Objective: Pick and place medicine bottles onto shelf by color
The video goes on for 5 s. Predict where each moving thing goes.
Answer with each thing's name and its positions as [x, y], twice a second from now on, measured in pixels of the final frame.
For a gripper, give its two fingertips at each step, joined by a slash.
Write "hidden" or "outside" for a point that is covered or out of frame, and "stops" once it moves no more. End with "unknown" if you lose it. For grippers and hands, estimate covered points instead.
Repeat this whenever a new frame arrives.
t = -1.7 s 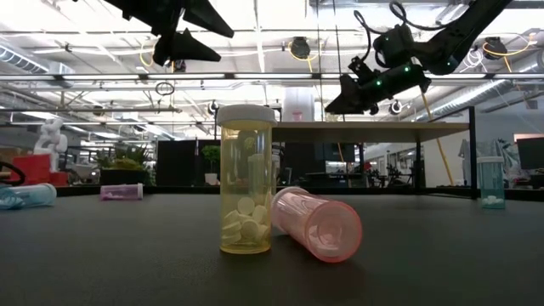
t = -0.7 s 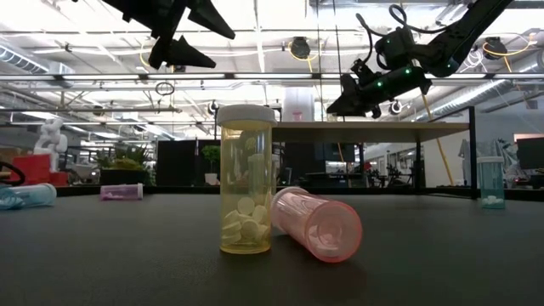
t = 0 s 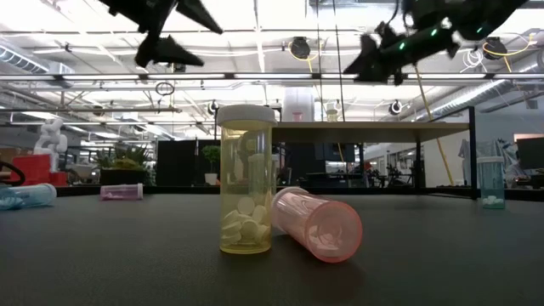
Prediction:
blue pill bottle: [26, 196] [26, 196] [26, 196] [26, 196] [40, 191] [96, 172] hidden hidden hidden hidden hidden
left gripper: [222, 32]/[203, 64] [117, 101]/[131, 113] [27, 165]/[67, 162] [3, 203]/[39, 198] [29, 201]/[38, 200] [86, 178]/[96, 176] outside outside outside outside outside
right gripper: [343, 72]/[353, 80] [342, 59]/[351, 69] [342, 46]/[350, 59] [341, 39]/[349, 54] [340, 33]/[346, 50] [336, 16]/[338, 40] outside outside outside outside outside

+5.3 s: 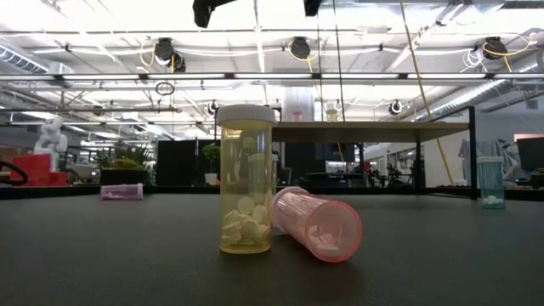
blue pill bottle: hidden [302, 4] [356, 96] [362, 109] [365, 116] stops
left gripper: outside [258, 5]/[246, 46] [258, 11]/[244, 50] [258, 12]/[245, 50] [258, 15]/[243, 53] [258, 19]/[240, 58] [258, 21]/[239, 60] outside outside outside outside
right gripper: outside [297, 0]/[300, 0] [349, 87]/[353, 88] [356, 102]/[359, 104] [358, 107]/[363, 110] [356, 107]/[363, 111] [354, 106]/[364, 111] outside outside outside outside

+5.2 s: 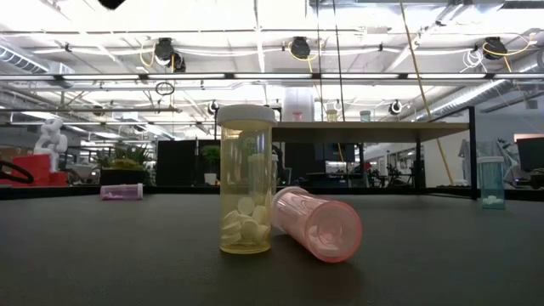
left gripper: outside [117, 12]/[132, 41] [109, 48]/[109, 84] [87, 89]/[85, 92] [68, 123]/[76, 81] [76, 74]/[68, 65] [38, 49]/[33, 42] [44, 55]/[39, 46] [45, 87]/[43, 57] [44, 109]/[45, 65] outside
right gripper: outside outside outside outside outside outside [333, 0]/[341, 3] [359, 0]/[344, 42] [312, 0]/[305, 30] [267, 0]/[268, 13] [253, 0]/[256, 5]

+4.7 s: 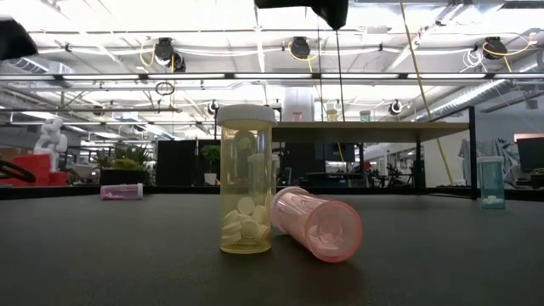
pink pill bottle: hidden hidden hidden hidden hidden [134, 50] [223, 36] [231, 50] [229, 59] [228, 58] [294, 54]
left gripper: outside outside outside outside outside [140, 49]/[137, 46] [223, 30]/[220, 33] [231, 45]/[227, 48] [229, 52]/[225, 55] [229, 51]/[225, 53] [231, 34]/[225, 54]
right gripper: [253, 0]/[256, 4] [253, 0]/[256, 5] [253, 0]/[256, 5] [253, 0]/[256, 5] outside outside [217, 0]/[230, 8] [213, 6]/[227, 28] [212, 25]/[225, 41] [212, 28]/[223, 40] [283, 32]/[290, 39]

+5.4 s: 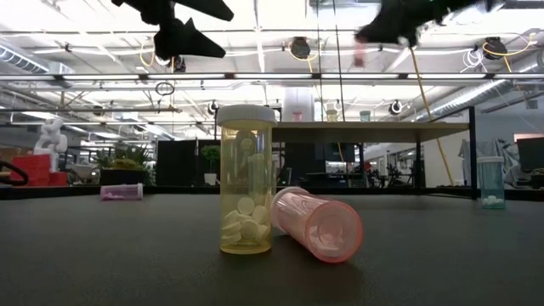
pink pill bottle: [360, 50] [382, 98] [388, 117] [390, 118] stops
left gripper: [232, 18]/[224, 54] [244, 27]/[230, 60] [243, 37]/[228, 67] [236, 24]/[224, 56] [228, 12]/[220, 45] [221, 0]/[217, 34] [195, 30]/[185, 48] [160, 105]/[144, 119] [159, 145]/[151, 140] [200, 130]/[200, 115] [175, 135]/[179, 120]
right gripper: [354, 36]/[358, 38] [374, 88]/[378, 89] [380, 109]/[384, 110] [384, 90]/[390, 94] [387, 71]/[396, 78] [391, 53]/[401, 62] [367, 18]/[370, 35] [347, 7]/[350, 19] [350, 0]/[353, 4] [362, 0]/[363, 6] [380, 15]/[385, 35]

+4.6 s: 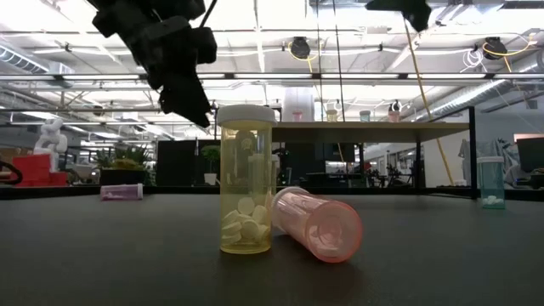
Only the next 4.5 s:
purple pill bottle: [122, 192] [122, 192] [122, 192] [122, 192] [122, 192] [122, 192] [123, 192] [154, 125] [192, 77] [230, 30]
left gripper: [208, 127]/[210, 110] [167, 137]/[171, 122] [125, 147]/[132, 134] [102, 157]/[110, 147] [137, 170]/[145, 165] [122, 199]/[130, 193] [122, 200]/[127, 196] [151, 133]/[154, 128] [191, 77]/[192, 76] [231, 22]/[230, 25]
right gripper: [364, 0]/[366, 7] [384, 19]/[390, 42] [404, 38]/[415, 77] [418, 56]/[429, 102] [405, 68]/[408, 92] [407, 66]/[410, 91] [373, 36]/[375, 63] [286, 0]/[291, 20] [265, 0]/[271, 12] [244, 0]/[250, 5]

